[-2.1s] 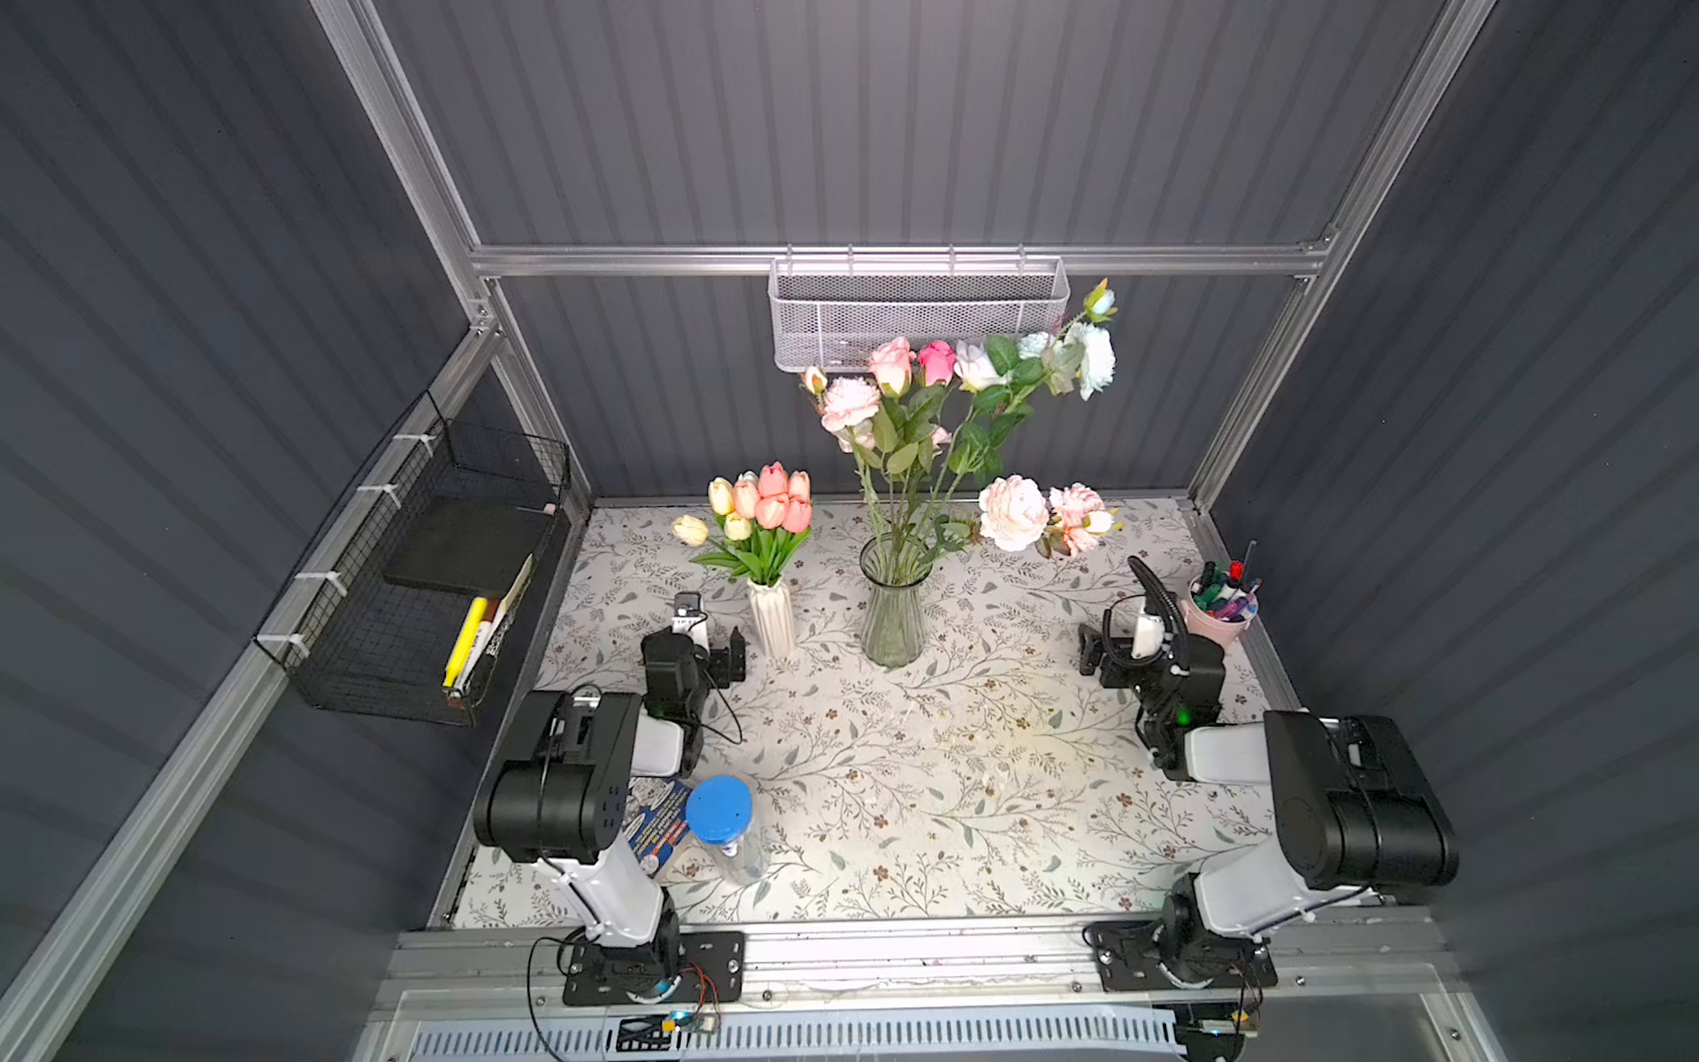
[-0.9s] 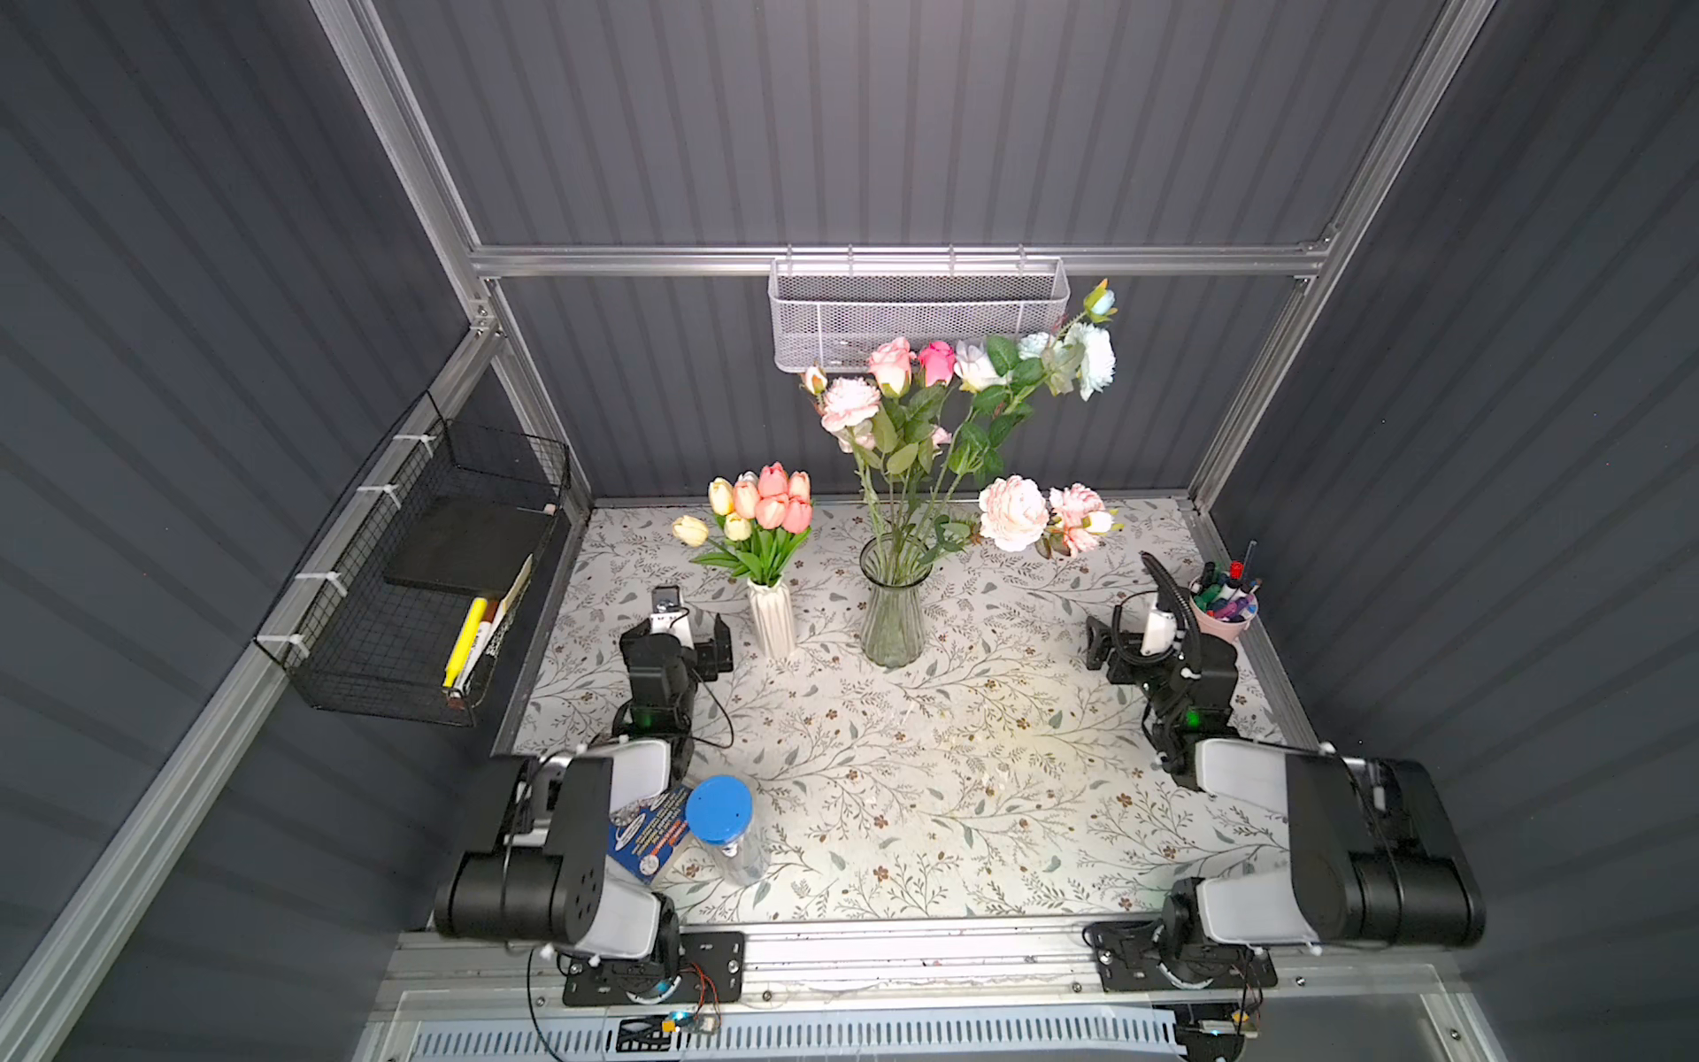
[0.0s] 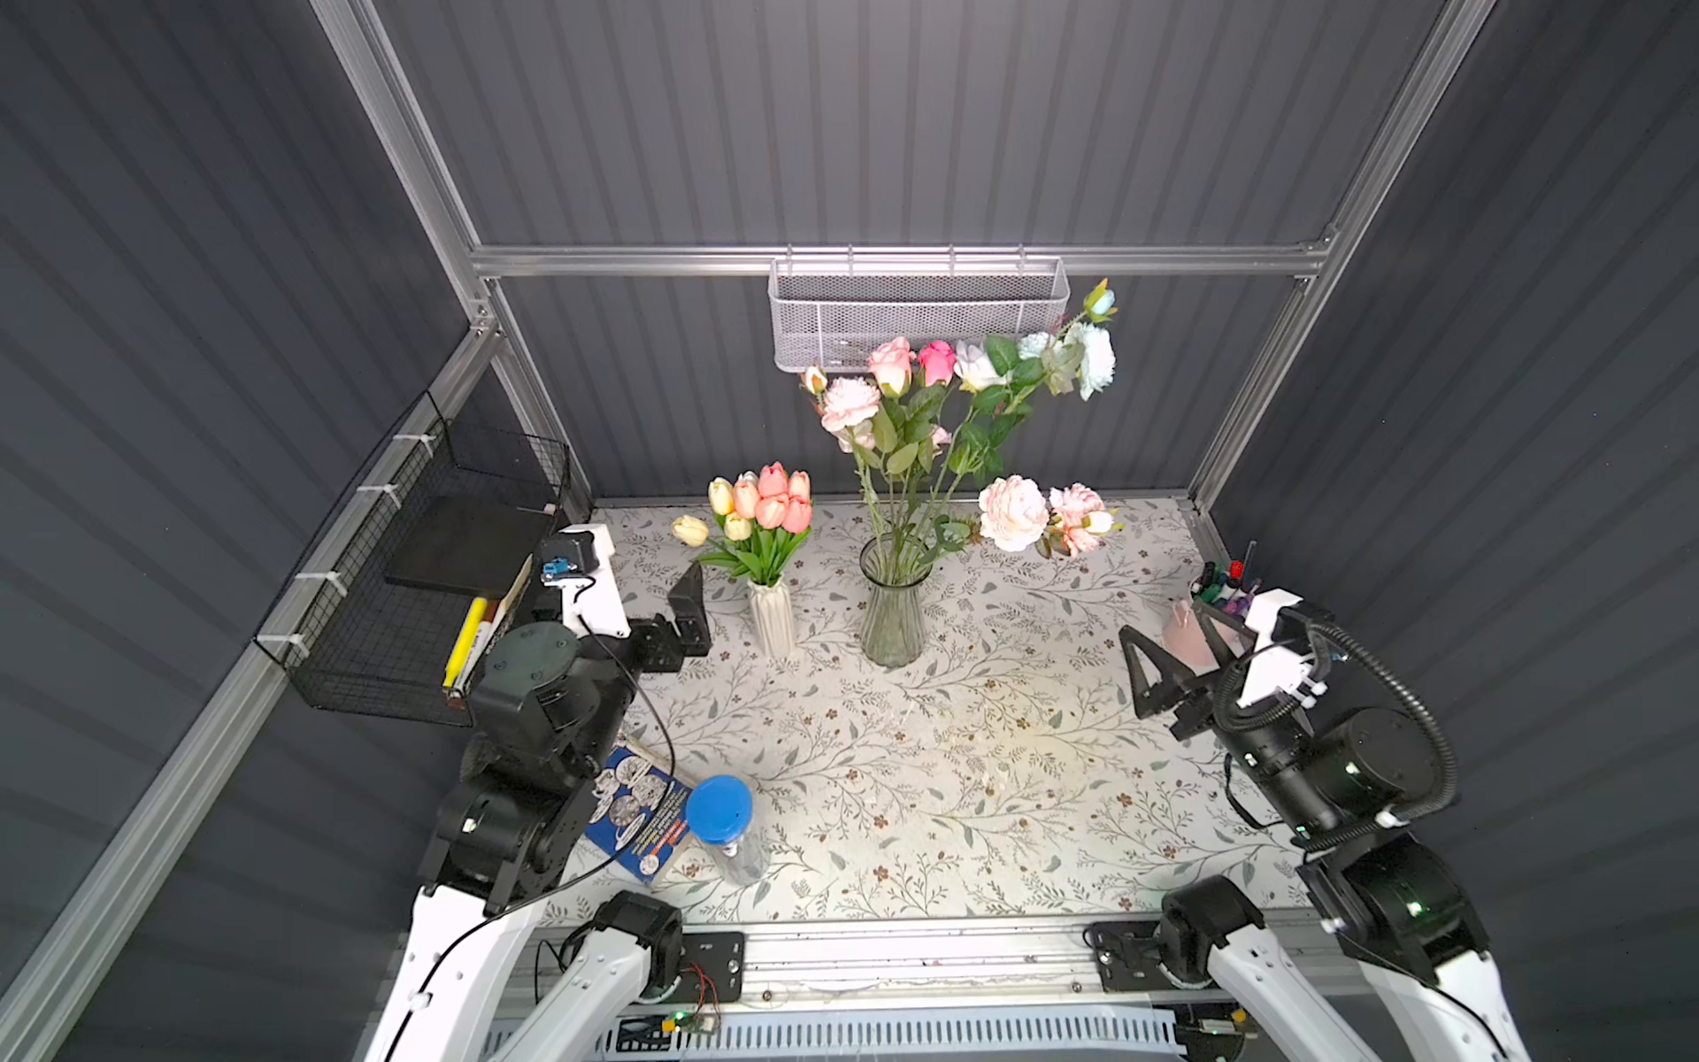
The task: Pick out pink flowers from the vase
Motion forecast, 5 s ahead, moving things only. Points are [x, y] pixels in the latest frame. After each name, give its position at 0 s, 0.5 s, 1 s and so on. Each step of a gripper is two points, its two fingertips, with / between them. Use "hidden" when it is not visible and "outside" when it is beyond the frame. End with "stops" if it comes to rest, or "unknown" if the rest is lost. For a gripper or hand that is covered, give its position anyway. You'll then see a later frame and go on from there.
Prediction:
clear pencil tube with blue lid: [727, 828] [727, 828] [727, 828] [727, 828] [727, 828] [727, 828] [726, 827] [725, 826] [700, 767] [668, 693] [637, 619]
robot's left gripper: [608, 569]/[698, 567] [628, 592]/[712, 591] [667, 693]/[744, 696] [693, 804]/[768, 789] [670, 759]/[752, 750] [679, 804]/[759, 793] [688, 828]/[768, 822] [694, 820]/[747, 819] [709, 729]/[764, 728] [672, 662]/[723, 648] [612, 619]/[651, 592]
robot's right gripper: [1124, 625]/[1193, 603] [1106, 642]/[1156, 617] [985, 727]/[1012, 672] [971, 710]/[1009, 662] [980, 714]/[1022, 666] [927, 773]/[956, 713] [905, 767]/[937, 709] [906, 760]/[941, 705] [908, 758]/[943, 704] [916, 737]/[955, 688] [933, 734]/[976, 690]

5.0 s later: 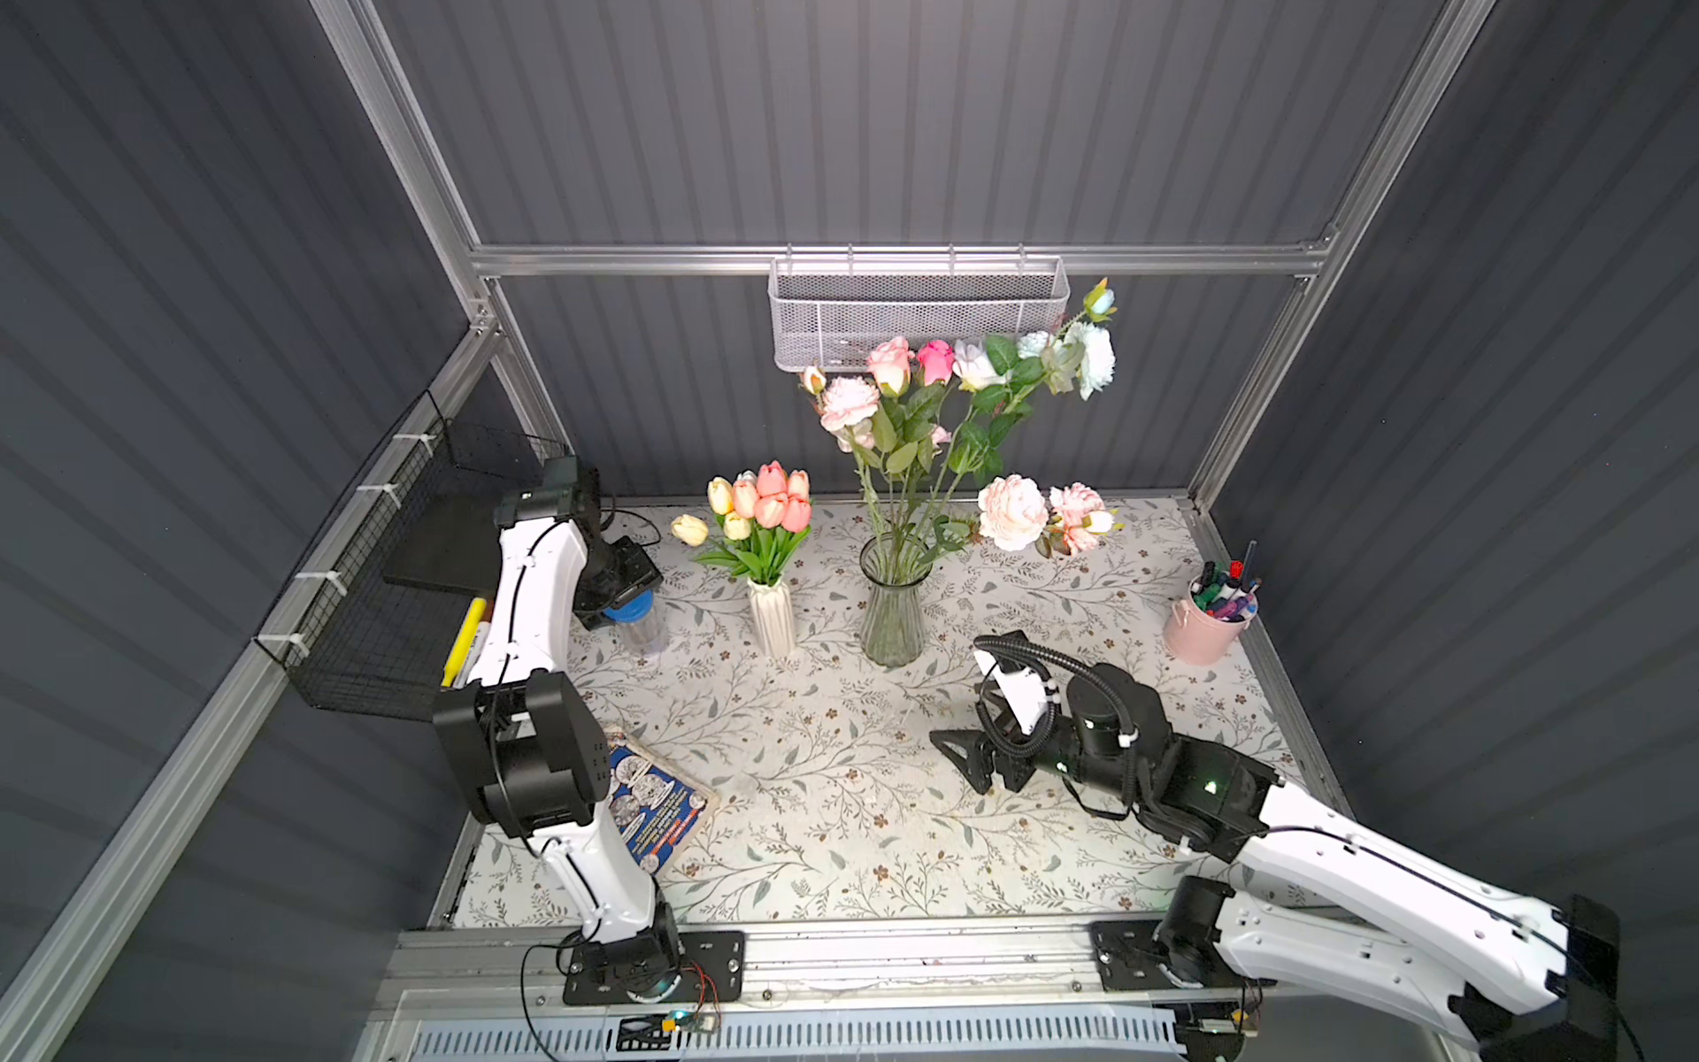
clear pencil tube with blue lid: [637, 619] [655, 631] [675, 672] stops
robot's left gripper: [612, 619]/[651, 592] [612, 612]/[656, 580] [606, 616]/[657, 579] [619, 655]/[674, 619] [633, 648]/[685, 620] [698, 611]/[755, 607] [819, 618]/[852, 645] [843, 650]/[868, 698] [848, 656]/[873, 709] stops
robot's right gripper: [933, 734]/[976, 690] [933, 738]/[977, 695] [932, 740]/[975, 696] [919, 736]/[960, 697] [947, 711]/[970, 686] [961, 676]/[1002, 642] [924, 618]/[960, 600] [929, 578]/[957, 566] [929, 553]/[941, 549] [931, 550]/[934, 548] [942, 532]/[945, 531]

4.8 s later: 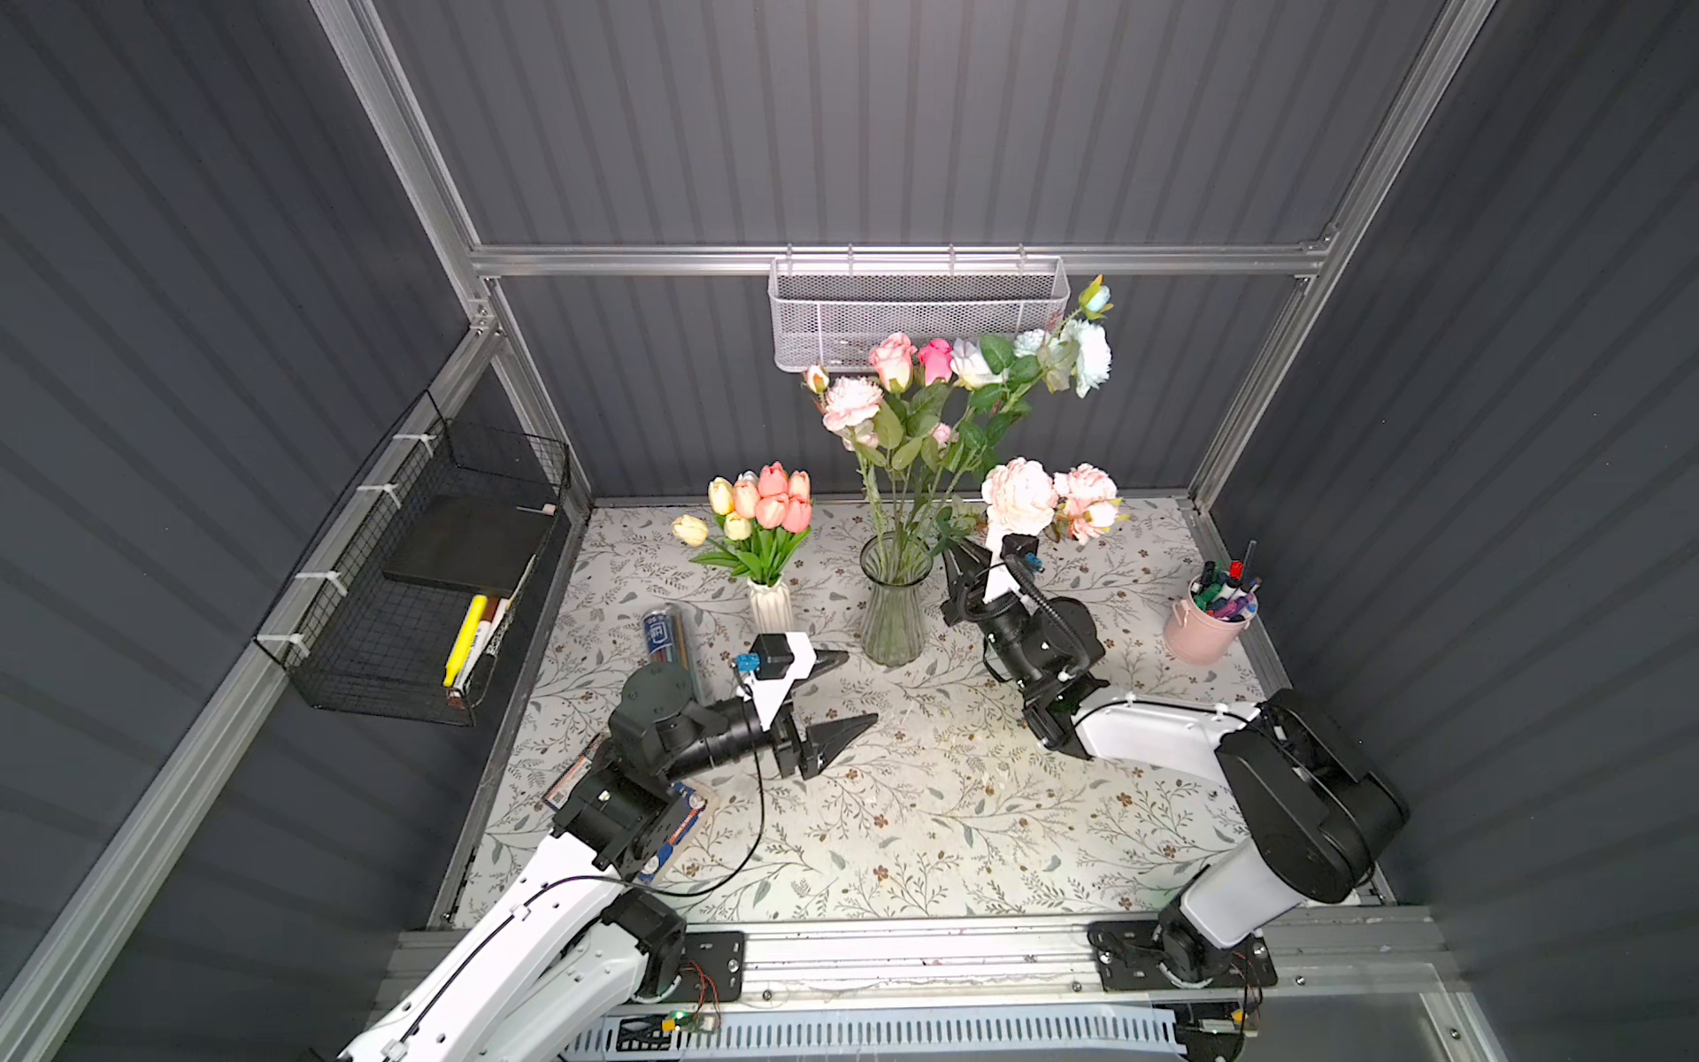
pink peony stem with wide blooms: [1014, 518] [1023, 487] [1047, 452] [1179, 417] [1229, 462] [1137, 506] [1091, 566] stops
robot's left gripper: [849, 657]/[876, 715] [846, 657]/[875, 716] [842, 655]/[873, 715] [840, 655]/[872, 715] [842, 655]/[874, 714] [844, 657]/[876, 719] [860, 669]/[889, 735] [866, 672]/[894, 737] [866, 671]/[896, 735] [826, 603]/[883, 653] [774, 600]/[843, 635]
robot's right gripper: [942, 535]/[945, 534] [942, 527]/[945, 525] [954, 506]/[957, 504] [1027, 485]/[1030, 482] [1128, 531]/[1133, 531] [1105, 550]/[1109, 551] [1086, 585]/[1089, 585] [1070, 586]/[1095, 583] [1076, 555]/[1117, 554] [1082, 567]/[1118, 570] [987, 629]/[1013, 595]

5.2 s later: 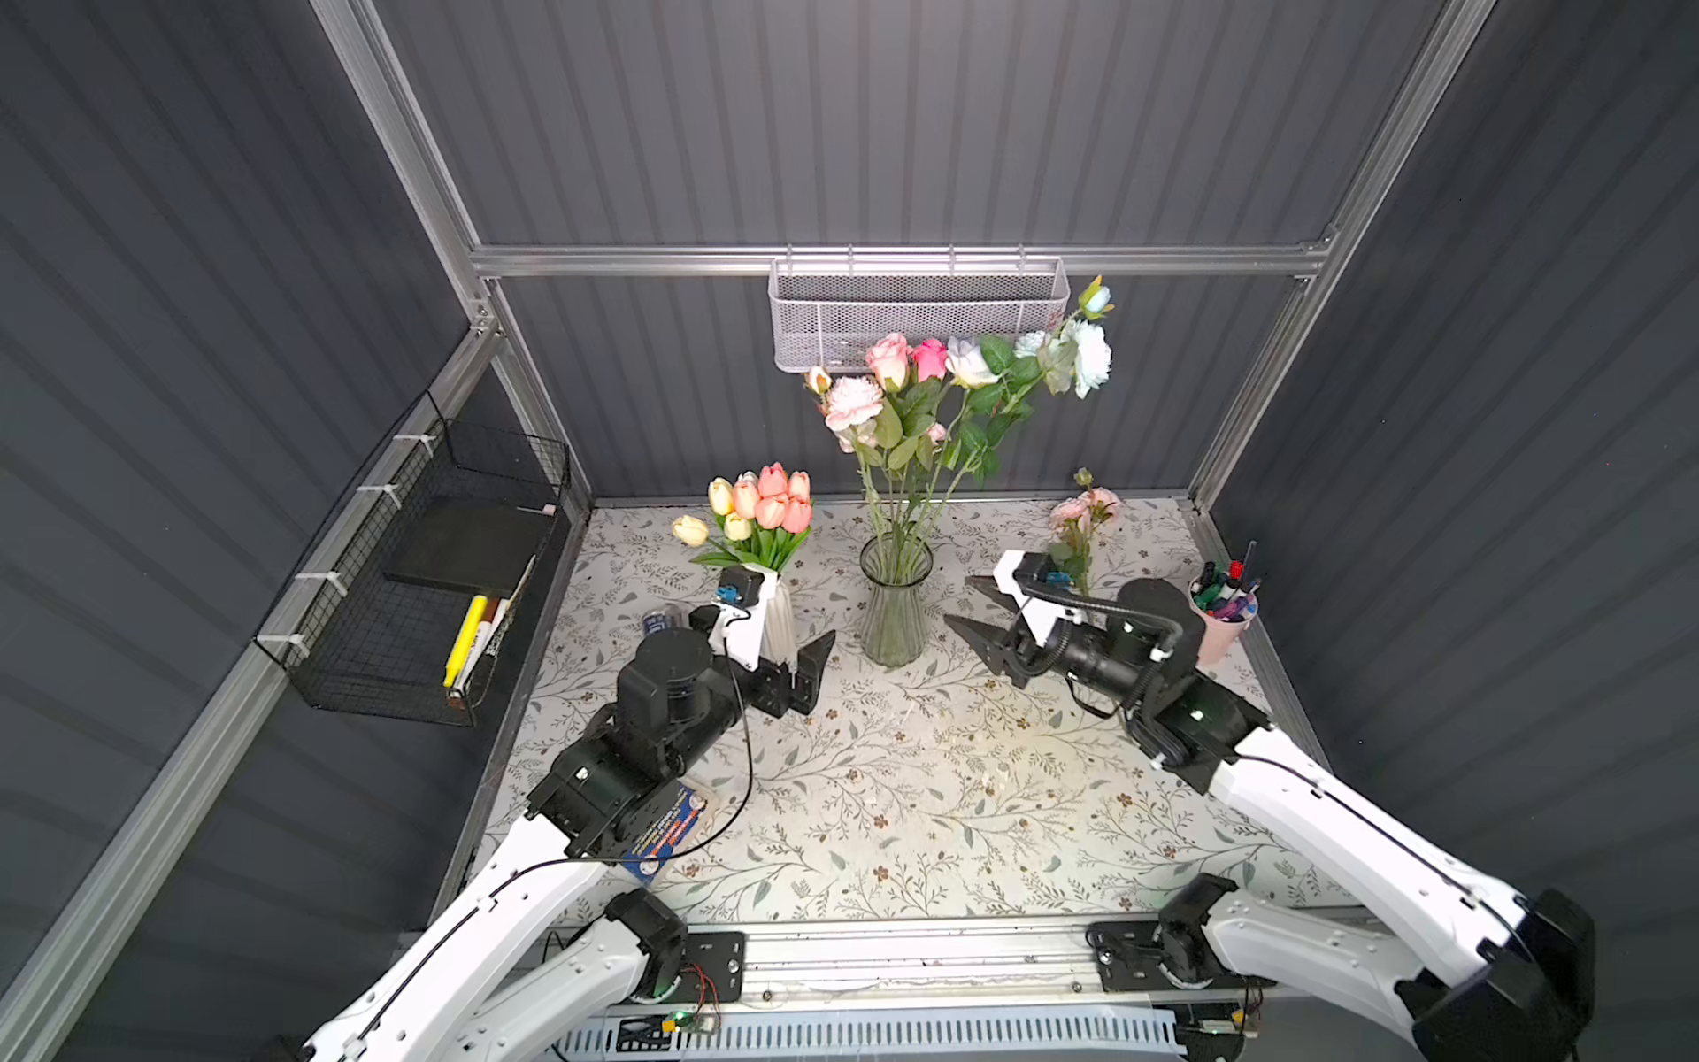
robot's left gripper: [759, 604]/[830, 634] [756, 637]/[823, 676] stops
robot's right gripper: [946, 615]/[968, 581] [876, 531]/[905, 507] [853, 500]/[882, 487] [851, 507]/[879, 498] [851, 512]/[879, 503] [862, 515]/[872, 512] [869, 514]/[870, 513] [873, 488]/[874, 488] [866, 494]/[869, 492] [860, 525]/[867, 521] [855, 541]/[871, 531]

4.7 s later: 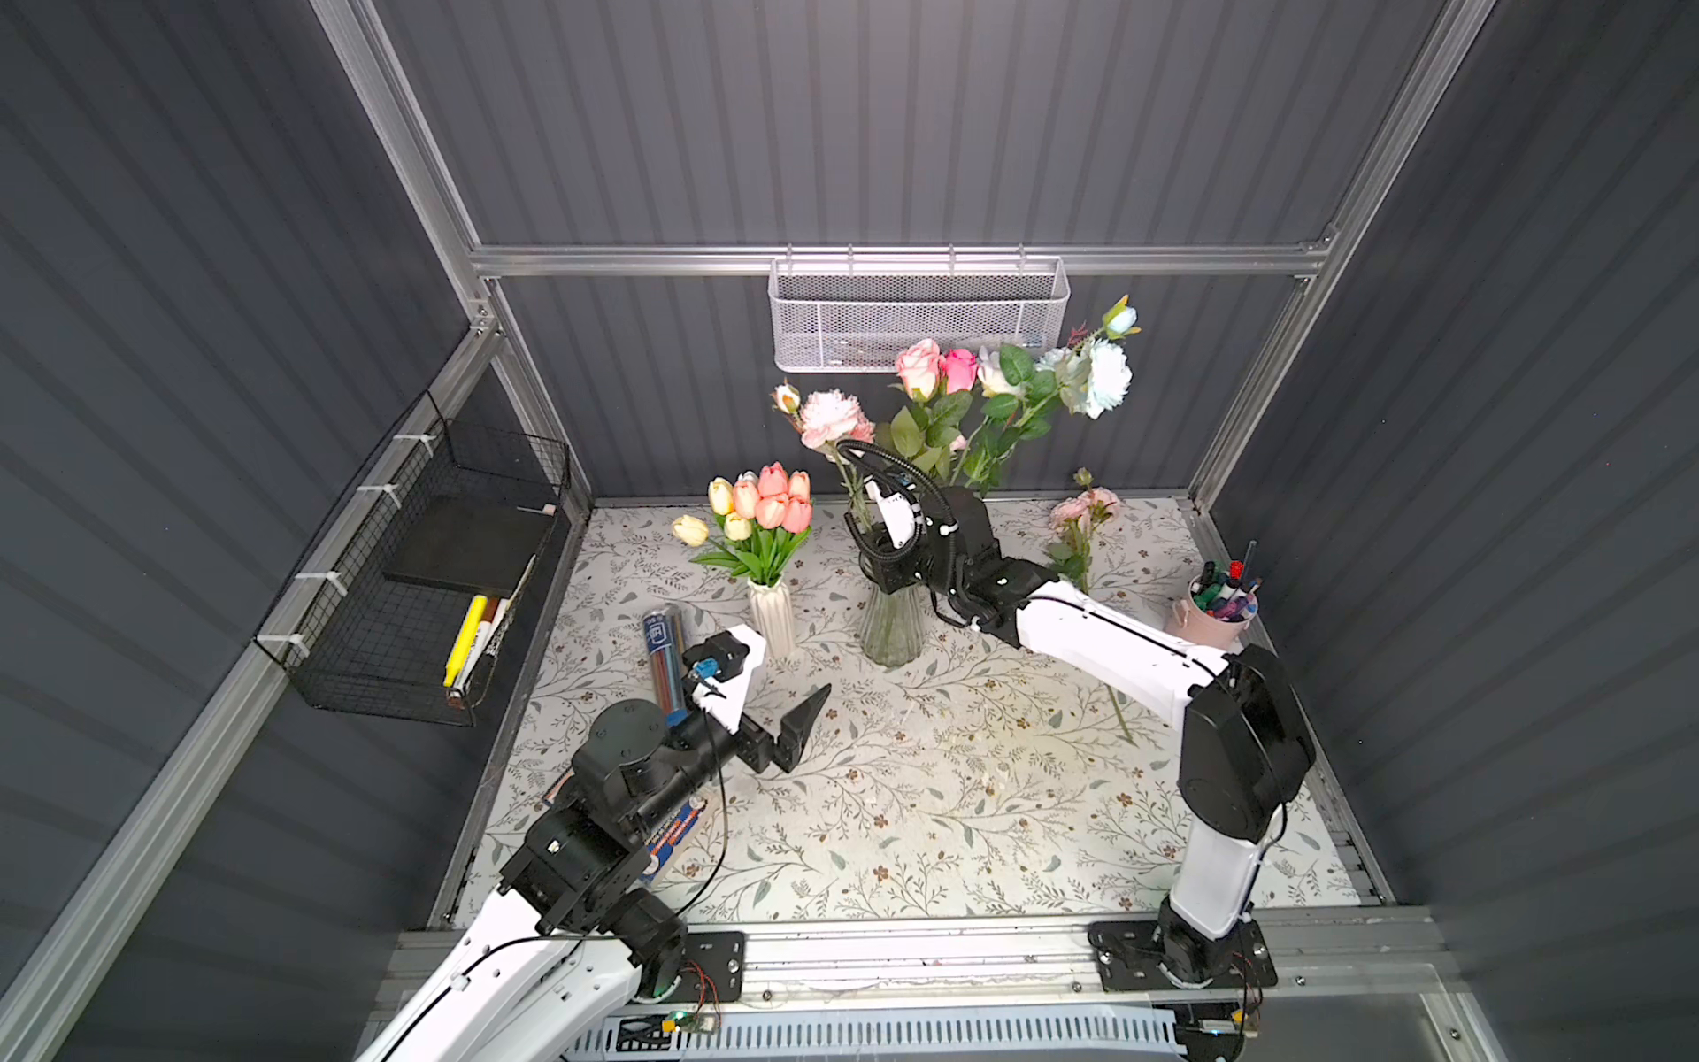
pink peony stem with bud: [847, 475] [854, 472] [856, 463] [856, 435] [863, 385] [952, 368] [1084, 409] [1184, 454] [1142, 494] [1084, 534] [1054, 557]
robot's left gripper: [763, 637]/[828, 686] [763, 637]/[828, 686] [762, 637]/[827, 686] [762, 637]/[827, 686] [762, 637]/[827, 686] [806, 607]/[864, 656] [835, 626]/[890, 684] [842, 648]/[890, 718] [847, 657]/[891, 734] stops
robot's right gripper: [856, 539]/[870, 530] [856, 543]/[867, 537] [859, 539]/[861, 538] [859, 511]/[861, 510] [860, 468]/[861, 466] [929, 467]/[931, 465] [1150, 513]/[1152, 512] [1154, 537]/[1156, 537] [1117, 540]/[1118, 540] [1050, 573]/[1052, 573] [1046, 593]/[1048, 593]

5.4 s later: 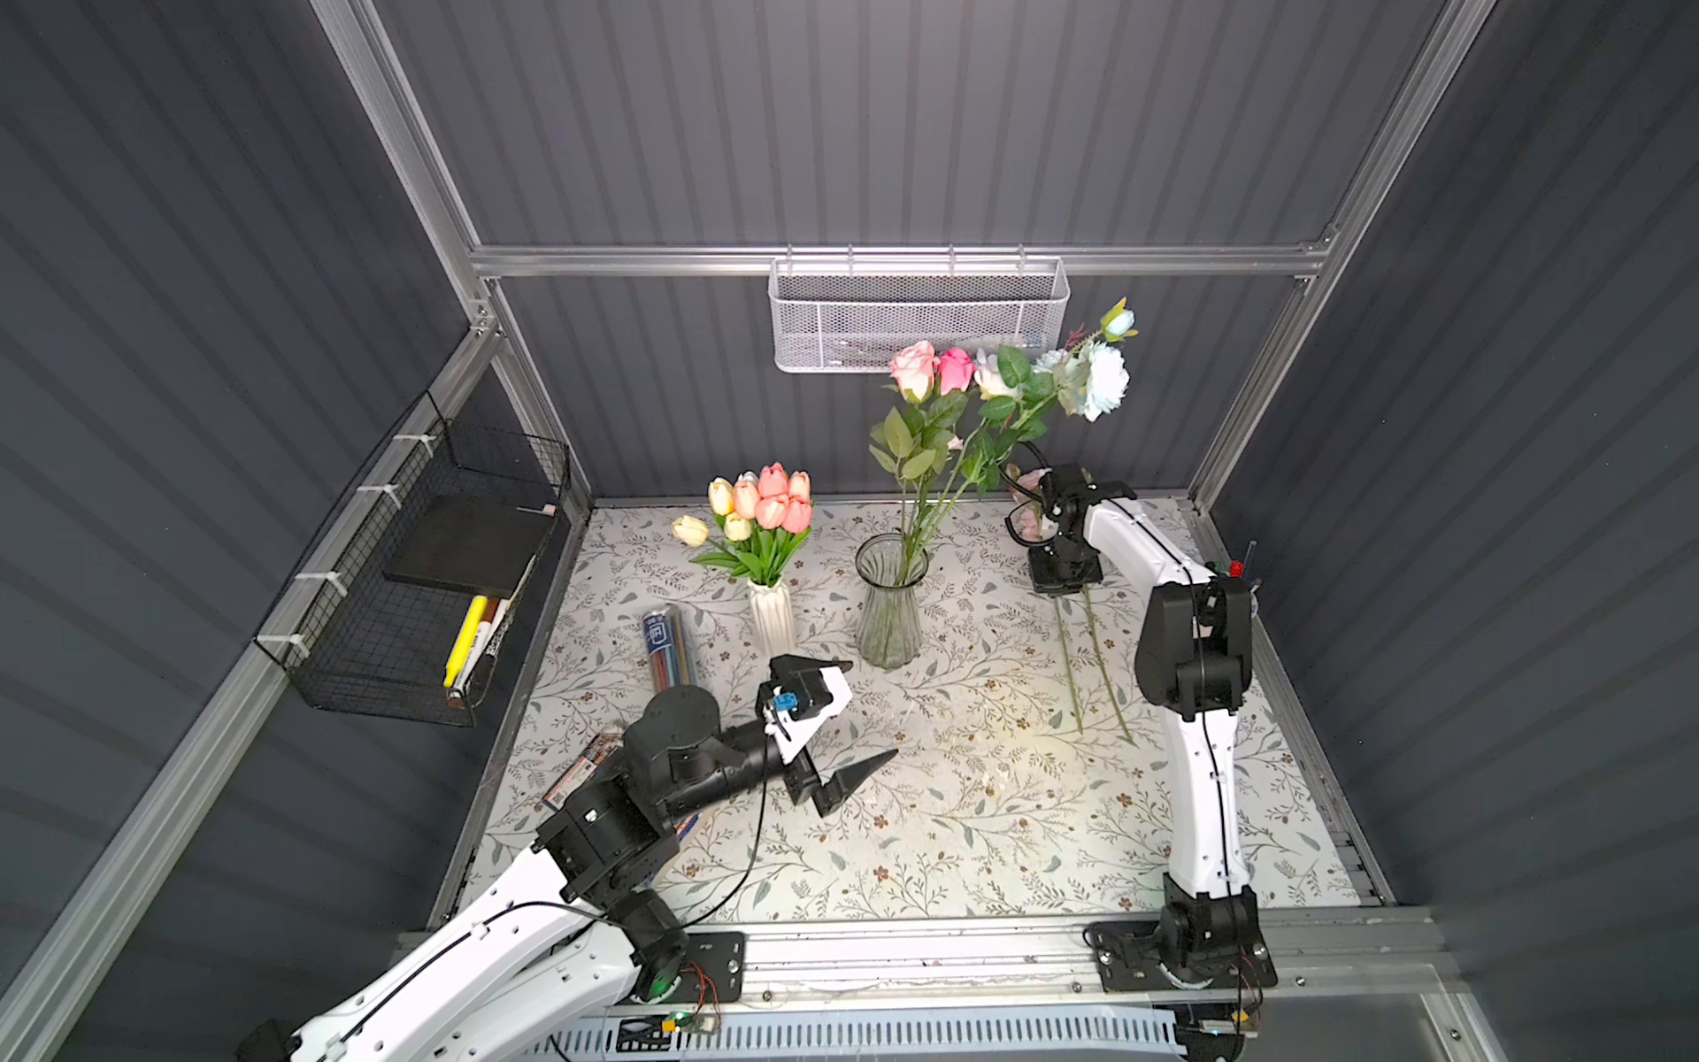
robot's left gripper: [852, 666]/[893, 747] [854, 667]/[895, 747] [854, 667]/[895, 747] [854, 667]/[894, 747] [853, 666]/[894, 747] [841, 652]/[889, 726] [857, 580]/[920, 632] [871, 521]/[911, 550] [867, 502]/[900, 524] [881, 478]/[910, 498] [891, 487]/[908, 498]
robot's right gripper: [1051, 593]/[1052, 593] [1047, 598]/[1060, 598] [1049, 596]/[1061, 596] [1066, 599]/[1071, 600] [1066, 593]/[1078, 598] [1096, 559]/[1113, 567] [1065, 603]/[1082, 606] [1034, 620]/[1046, 605] [1031, 656]/[1040, 635] [1024, 666]/[1034, 646] [1023, 670]/[1033, 651]

